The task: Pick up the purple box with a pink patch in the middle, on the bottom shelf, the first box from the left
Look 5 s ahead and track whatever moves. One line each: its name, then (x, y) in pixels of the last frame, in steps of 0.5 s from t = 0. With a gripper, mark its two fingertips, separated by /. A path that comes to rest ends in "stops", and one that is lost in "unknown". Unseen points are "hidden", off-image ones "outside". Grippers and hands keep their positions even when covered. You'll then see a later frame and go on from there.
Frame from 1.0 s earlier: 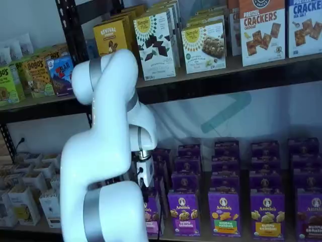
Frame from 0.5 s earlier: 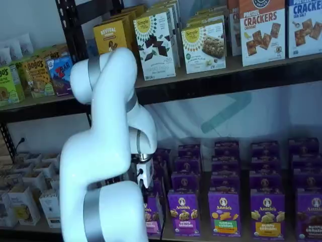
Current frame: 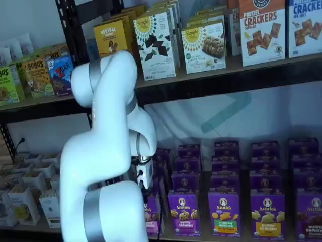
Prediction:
gripper: (145, 201)/(151, 185) (146, 202)/(151, 186) (147, 204)/(152, 189) (149, 208)/(154, 192) (149, 209)/(154, 194) (149, 210)/(154, 195) (149, 209)/(153, 196) (149, 209)/(153, 198) (149, 209)/(153, 198) (150, 208)/(152, 200) (150, 207)/(152, 201)

